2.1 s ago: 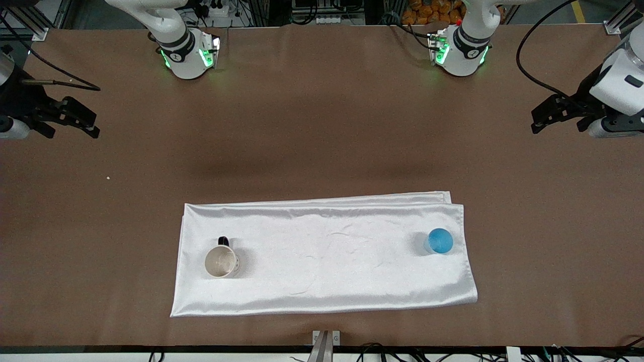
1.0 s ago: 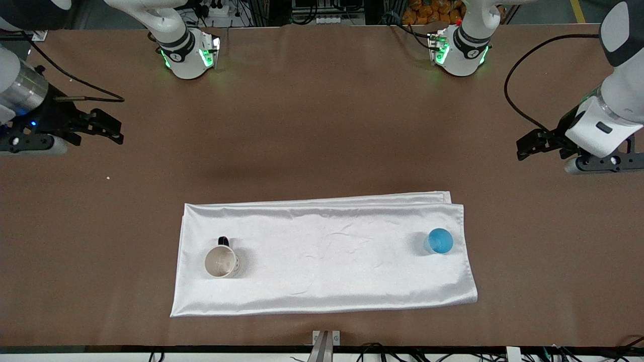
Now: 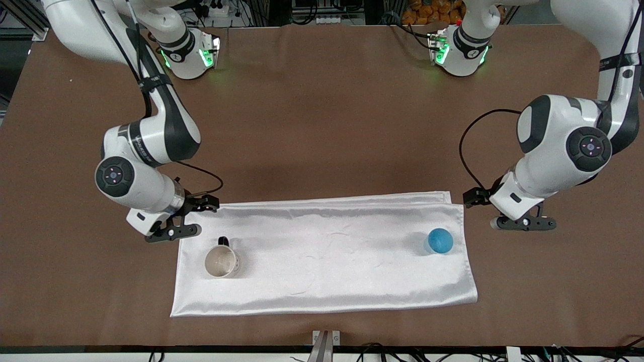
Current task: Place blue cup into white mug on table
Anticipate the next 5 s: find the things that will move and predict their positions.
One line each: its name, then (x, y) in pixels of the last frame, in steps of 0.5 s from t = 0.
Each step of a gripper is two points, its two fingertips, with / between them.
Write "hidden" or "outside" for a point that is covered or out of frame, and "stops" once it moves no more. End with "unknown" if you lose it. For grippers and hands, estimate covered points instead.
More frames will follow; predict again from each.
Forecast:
white mug with black handle: (221, 260) (221, 260) (221, 260) (224, 260) (228, 260) (232, 260) (234, 244) (234, 218) (267, 187) (293, 165) (308, 157)
blue cup: (440, 241) (440, 241) (440, 241) (440, 242) (440, 242) (441, 242) (444, 239) (451, 233) (445, 219) (422, 207) (413, 204)
robot's left gripper: (468, 205)/(501, 206) (455, 217)/(485, 218) (444, 227)/(473, 227) (445, 236)/(473, 236) (443, 242)/(466, 242) (450, 244)/(454, 244) (451, 247)/(452, 247) (462, 238)/(464, 238) (458, 222)/(459, 222) (434, 208)/(435, 208) (423, 204)/(424, 204)
robot's right gripper: (183, 215)/(213, 209) (196, 229)/(224, 220) (200, 247)/(228, 238) (203, 253)/(231, 244) (214, 255)/(229, 249) (227, 251)/(230, 251) (233, 233)/(236, 232) (232, 204)/(234, 203) (269, 169)/(272, 169) (296, 145)/(299, 145) (310, 142)/(312, 142)

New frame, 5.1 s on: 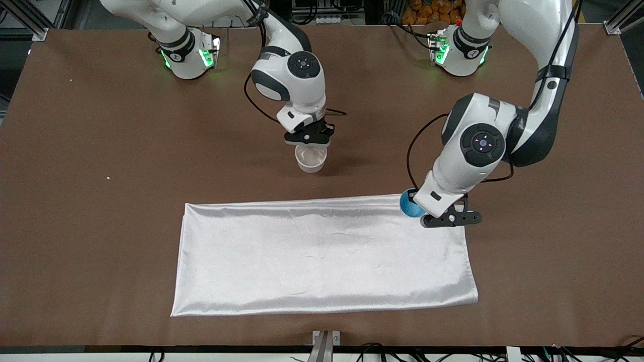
blue cup: (413, 203) (413, 203) (413, 203) (411, 203) (401, 199) (379, 190) (359, 179) (338, 166) (317, 154) (317, 155) hidden
robot's left gripper: (424, 204)/(425, 204) (425, 205)/(426, 204) (424, 205)/(426, 204) (424, 205)/(425, 204) (416, 201)/(417, 201) (394, 191)/(395, 190) (360, 170)/(361, 170) (338, 153)/(339, 153) (331, 148)/(332, 147) (325, 150)/(326, 149) (316, 158)/(333, 154)
robot's right gripper: (312, 142)/(315, 142) (320, 144)/(323, 144) (321, 147)/(323, 148) (315, 144)/(331, 149) (315, 138)/(340, 146) (292, 159)/(321, 164) (214, 212)/(243, 211) (172, 225)/(202, 221) (168, 226)/(199, 222) (155, 219)/(188, 216) (93, 190)/(132, 190)

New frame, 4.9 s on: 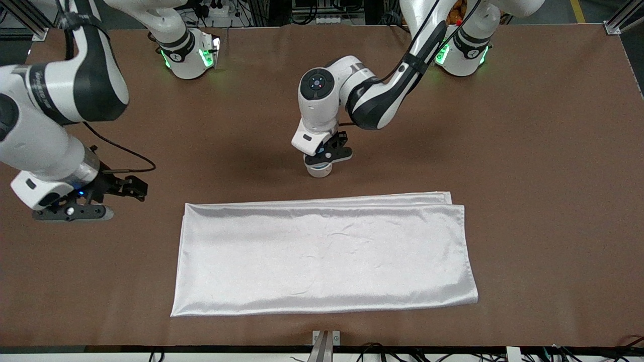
robot's left gripper: (317, 155)/(329, 152) (343, 172)/(376, 165) (435, 184)/(473, 179) (488, 176)/(529, 173) (522, 159)/(565, 156) (528, 148)/(569, 146) (526, 138)/(568, 139) (533, 139)/(575, 139) (535, 137)/(577, 136) (538, 136)/(580, 134) (539, 135)/(582, 133)
robot's right gripper: (103, 199)/(141, 198) (83, 165)/(124, 165) (86, 141)/(127, 139) (76, 139)/(117, 138) (74, 138)/(115, 137) (56, 128)/(99, 128) (47, 129)/(89, 128) stops

